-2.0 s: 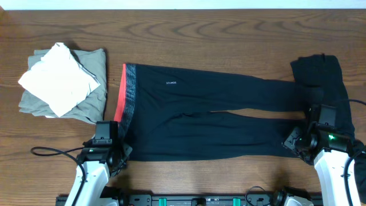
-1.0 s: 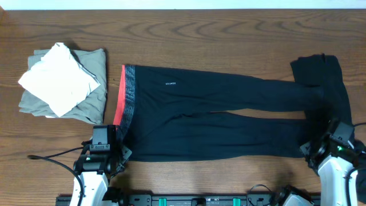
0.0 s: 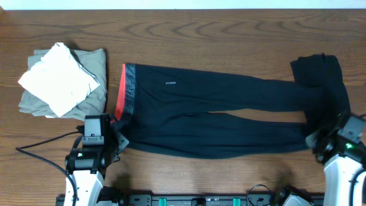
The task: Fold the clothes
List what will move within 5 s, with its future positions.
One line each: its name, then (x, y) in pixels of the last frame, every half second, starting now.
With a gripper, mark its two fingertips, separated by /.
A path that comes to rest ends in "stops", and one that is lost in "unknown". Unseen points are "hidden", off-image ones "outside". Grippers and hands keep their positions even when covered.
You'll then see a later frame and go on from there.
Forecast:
dark leggings with red waistband: (209, 111) (209, 99) (209, 95) stops
robot's left gripper: (118, 137)/(118, 137) (109, 104)/(110, 103) (111, 87)/(112, 87) (113, 73)/(114, 73) (117, 74)/(118, 74) stops
robot's right gripper: (325, 142)/(325, 142) (335, 126)/(335, 126) (336, 109)/(336, 109) (328, 92)/(328, 92) (327, 85)/(327, 85) (326, 83)/(326, 83) (332, 91)/(332, 91) (334, 99)/(334, 99) (343, 99)/(343, 99) (334, 101)/(334, 101) (328, 97)/(328, 97)

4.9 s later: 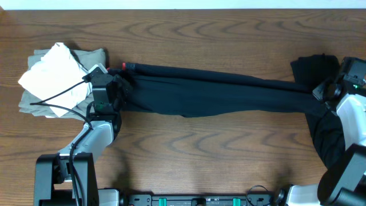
dark leggings with red waistband: (210, 93) (209, 93) (209, 92) (209, 93) (209, 93) (209, 93) (209, 93) (209, 93) (209, 92) (212, 91) (217, 91)
robot's left gripper: (119, 76)/(119, 76) (119, 73)/(119, 73) (120, 71)/(120, 71) (113, 74)/(125, 66) (116, 81)/(128, 73) (124, 95)/(132, 90) (124, 95)/(132, 90) (124, 96)/(132, 90) (124, 96)/(132, 90) (124, 96)/(132, 91) (115, 97)/(123, 92)
robot's right gripper: (329, 98)/(329, 98) (329, 91)/(329, 91) (330, 86)/(330, 86) (322, 82)/(327, 88) (320, 82)/(325, 88) (311, 81)/(317, 84) (262, 91)/(268, 91) (227, 94)/(233, 92) (224, 92)/(230, 90) (231, 83)/(242, 81) (250, 87)/(261, 87)

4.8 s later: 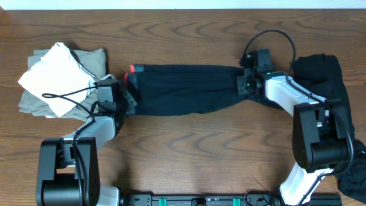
dark leggings with red waistband: (215, 91) (221, 91) (225, 91) (223, 90) (216, 89) (209, 89) stops
robot's left gripper: (121, 97)/(130, 92) (117, 91)/(125, 86) (151, 88)/(158, 87) (158, 96)/(165, 94) (131, 91)/(137, 88) (119, 92)/(125, 88) stops
robot's right gripper: (240, 86)/(251, 85) (254, 89)/(265, 89) (253, 89)/(265, 89) (252, 89)/(265, 89) (245, 91)/(259, 92) (254, 88)/(272, 89) (268, 88)/(287, 94) (285, 86)/(308, 95) (302, 99)/(322, 112) (297, 103)/(314, 115) (303, 102)/(310, 107)

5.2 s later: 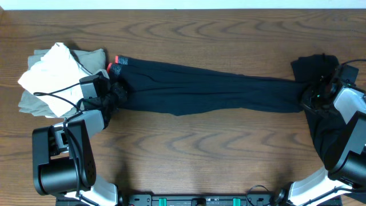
dark leggings with red waistband: (206, 90) (213, 92) (230, 97) (219, 96) (213, 96) stops
robot's left gripper: (118, 91)/(125, 87) (129, 96)/(132, 94) (130, 97)/(134, 95) stops
robot's right gripper: (306, 104)/(306, 104) (330, 92)/(330, 92) (337, 81)/(337, 81) (283, 69)/(283, 69) (228, 95)/(228, 95) (216, 99)/(221, 97) (219, 98)/(229, 95) (241, 92)/(254, 93) (237, 97)/(249, 98) (236, 85)/(236, 85) (225, 79)/(239, 81)

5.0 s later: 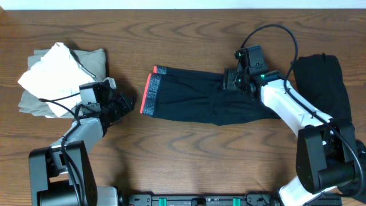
dark leggings with red waistband: (210, 97) (210, 97) (210, 97) (210, 97) (213, 95) (215, 93) (208, 90) (196, 87) (186, 84) stops
robot's left gripper: (130, 100)/(134, 97) (135, 96)/(150, 91) (138, 105)/(152, 98) (142, 114)/(151, 99) (148, 109)/(155, 94) (150, 101)/(155, 91) (152, 91)/(159, 84) (154, 86)/(154, 86) (121, 87)/(122, 86) (121, 87)/(126, 81) (120, 85)/(121, 84)
robot's right gripper: (225, 79)/(239, 81) (237, 87)/(251, 88) (240, 89)/(254, 90) (240, 91)/(254, 91) (240, 91)/(254, 91) (240, 91)/(254, 92) (240, 91)/(254, 92) (241, 92)/(254, 92) (265, 73)/(280, 75) (264, 75)/(279, 78) (263, 79)/(278, 81)

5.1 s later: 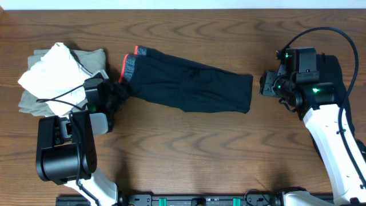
dark leggings with red waistband: (184, 83) (180, 86) (179, 88) (185, 89) (190, 89) (194, 86) (197, 82) (200, 86) (201, 87) (199, 90) (199, 92)
robot's left gripper: (122, 84)/(122, 84) (117, 70)/(118, 70) (106, 61)/(106, 61) (154, 61)/(155, 62) (194, 74)/(195, 74) (189, 62)/(190, 62) (185, 49)/(186, 49) (194, 55)/(195, 55) (212, 68)/(212, 68) (213, 64)/(232, 74) (180, 68)/(200, 74)
robot's right gripper: (263, 80)/(278, 82) (263, 82)/(278, 84) (262, 84)/(277, 86) (259, 84)/(272, 87) (258, 85)/(271, 88) (256, 90)/(269, 93) (247, 82)/(259, 85) (232, 87)/(243, 89) (232, 88)/(243, 89) (232, 89)/(244, 90) (250, 93)/(264, 95)

